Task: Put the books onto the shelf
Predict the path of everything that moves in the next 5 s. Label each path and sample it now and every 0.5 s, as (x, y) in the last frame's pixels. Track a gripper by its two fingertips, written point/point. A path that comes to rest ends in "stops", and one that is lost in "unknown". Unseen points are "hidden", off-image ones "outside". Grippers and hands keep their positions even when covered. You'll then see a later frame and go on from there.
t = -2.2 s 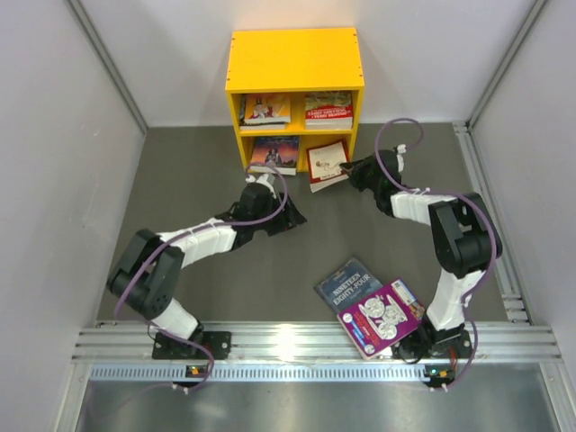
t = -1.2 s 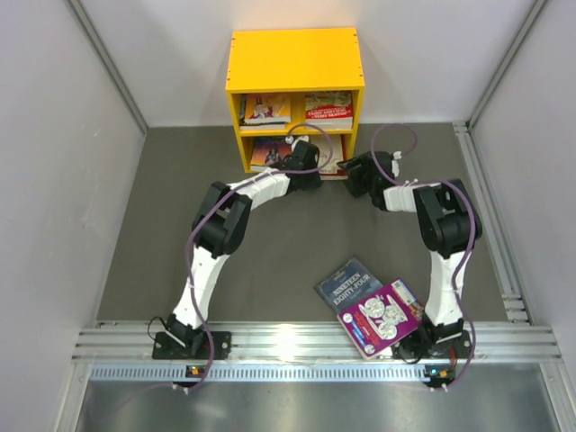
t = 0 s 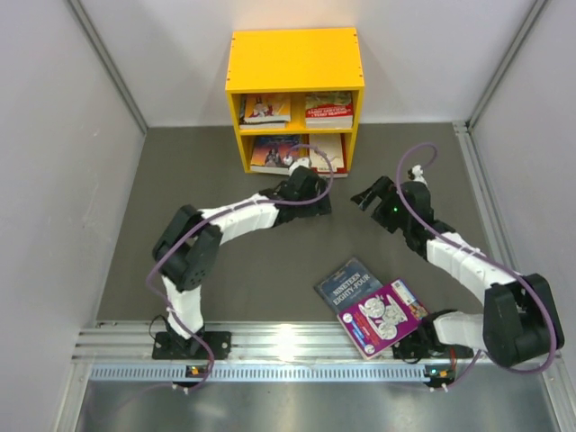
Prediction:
purple book: (383, 318) (383, 318) (389, 304) (392, 292) (388, 284) (388, 282) (384, 282) (380, 280) (371, 263) (361, 251) (355, 249)
robot's left gripper: (304, 209)/(328, 206) (289, 276)/(314, 272) (320, 296)/(344, 291) (331, 307)/(342, 305) (272, 234)/(283, 229) (274, 239)/(293, 232) (326, 257)/(346, 255) (355, 262)/(360, 261) (349, 240)/(356, 240) (342, 228)/(349, 227) (339, 226)/(346, 224)
robot's right gripper: (353, 199)/(372, 215) (346, 252)/(370, 262) (338, 262)/(361, 268) (327, 256)/(330, 257) (301, 301)/(302, 302) (355, 234)/(381, 245) (380, 258)/(405, 275) (370, 260)/(395, 275) (366, 246)/(397, 256) (334, 273)/(368, 272) (342, 267)/(371, 267)

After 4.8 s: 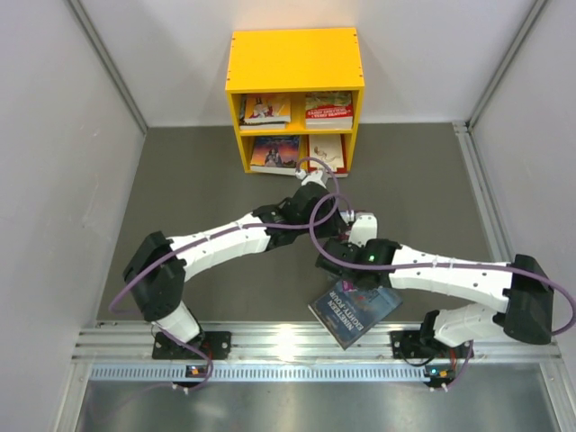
purple book: (356, 250) (351, 247) (367, 225) (331, 203) (318, 171) (325, 159) (331, 158) (333, 153) stops
robot's left gripper: (339, 228)/(346, 227) (343, 225)/(349, 223) (291, 209)/(314, 199) (293, 229)/(314, 219) (290, 229)/(311, 220) (310, 206)/(331, 199) (317, 199)/(335, 195) (315, 186)/(332, 180) (315, 200)/(336, 192) (281, 219)/(304, 213) (242, 251)/(265, 243)
robot's right gripper: (341, 267)/(374, 268) (346, 267)/(354, 267) (361, 241)/(368, 243) (331, 211)/(335, 214) (319, 179)/(319, 183) (326, 164)/(326, 168) (338, 162)/(336, 170) (348, 182)/(345, 197) (347, 196)/(347, 199) (334, 187)/(334, 187) (331, 172)/(331, 172)

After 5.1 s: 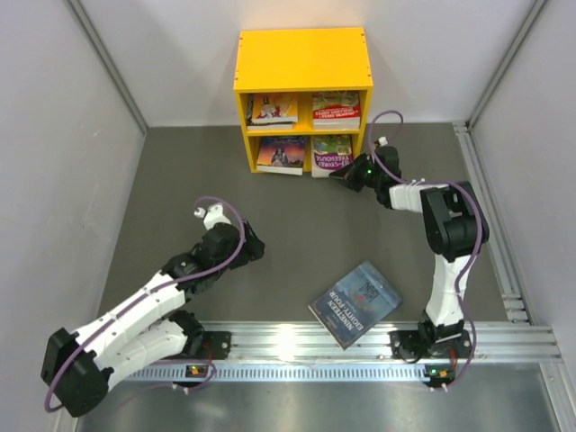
blue Nineteen Eighty-Four book: (356, 305) (356, 305) (356, 305) (356, 305) (356, 305) (355, 306) (357, 305) (359, 305) (357, 295) (352, 277) (340, 264)
robot's left gripper: (239, 253)/(262, 244) (234, 258)/(258, 249) (232, 259)/(256, 250) (235, 265)/(259, 256) (276, 276)/(299, 271) (316, 286)/(338, 288) (332, 289)/(353, 293) (341, 288)/(355, 290) (353, 292)/(356, 292) (341, 266)/(345, 266) (317, 250)/(319, 248)
robot's right gripper: (329, 176)/(329, 176) (325, 183)/(325, 183) (330, 175)/(330, 175) (341, 174)/(345, 178) (361, 235)/(386, 249) (377, 275)/(405, 290) (366, 306)/(395, 319) (358, 307)/(386, 324) (359, 304)/(386, 322) (358, 271)/(381, 284) (341, 231)/(359, 243)

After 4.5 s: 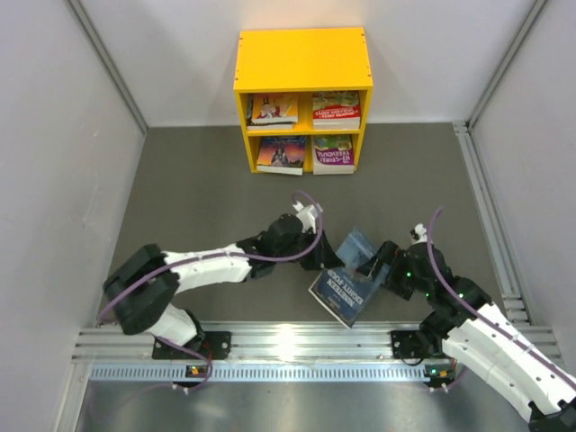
blue Nineteen Eighty-Four book: (352, 277) (339, 264) (328, 251) (332, 232) (331, 228) (331, 223) (332, 219) (332, 217) (333, 210) (327, 191) (317, 164)
robot's left gripper: (341, 266)/(345, 266) (317, 250)/(319, 248) (313, 245)/(317, 243) (305, 256)/(317, 250) (310, 252)/(315, 247) (307, 254)/(313, 247) (307, 253)/(313, 246) (311, 247)/(315, 241) (315, 236)/(317, 235) (310, 191)/(313, 190) (312, 174)/(314, 172)
robot's right gripper: (358, 270)/(381, 283) (341, 231)/(359, 243) (344, 228)/(346, 229) (342, 200)/(344, 202) (342, 199)/(342, 201) (344, 193)/(342, 195) (344, 191)/(342, 194) (344, 192)/(343, 195) (348, 193)/(346, 197) (387, 171)/(373, 191) (400, 180)/(386, 200)

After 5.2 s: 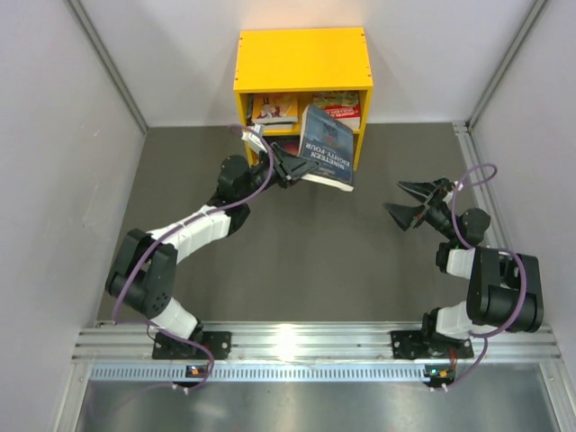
purple book: (333, 150) (333, 150) (333, 150) (333, 152) (333, 153) (333, 155) (332, 165) (332, 169) (330, 174) stops
blue Nineteen Eighty-Four book: (327, 148) (327, 138) (326, 130) (327, 121) (331, 112) (335, 103) (334, 111) (334, 120) (325, 128) stops
yellow shelf: (303, 99) (303, 99) (303, 99) (304, 100) (304, 102) (304, 103) (301, 112) (300, 116) (298, 121) stops
robot's left gripper: (316, 163)/(318, 161) (316, 151)/(317, 149) (316, 153)/(316, 150) (326, 120)/(326, 117) (327, 106)/(329, 98) (330, 112)/(333, 95) (326, 130)/(331, 111) (324, 142)/(334, 126) (320, 152)/(324, 147) (323, 165)/(339, 153) (324, 154)/(324, 154)
robot's right gripper: (398, 182)/(385, 202) (399, 183)/(386, 202) (397, 186)/(385, 205) (397, 187)/(385, 205) (396, 187)/(385, 206) (395, 190)/(385, 208) (393, 197)/(385, 212) (389, 208)/(388, 208) stops

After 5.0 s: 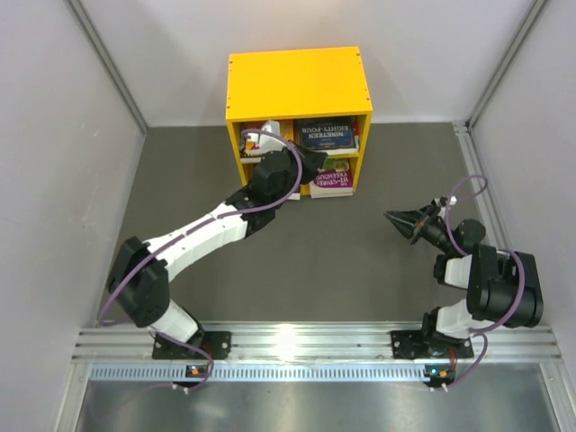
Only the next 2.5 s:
robot's left gripper: (324, 154)/(324, 154) (276, 191)/(276, 191) (234, 211)/(234, 211) (232, 227)/(232, 227) (220, 234)/(220, 234) (174, 233)/(203, 218)
robot's right gripper: (386, 211)/(386, 211) (350, 179)/(350, 179) (322, 159)/(322, 159) (324, 146)/(324, 146) (352, 202)/(351, 205) (404, 200)/(430, 185)

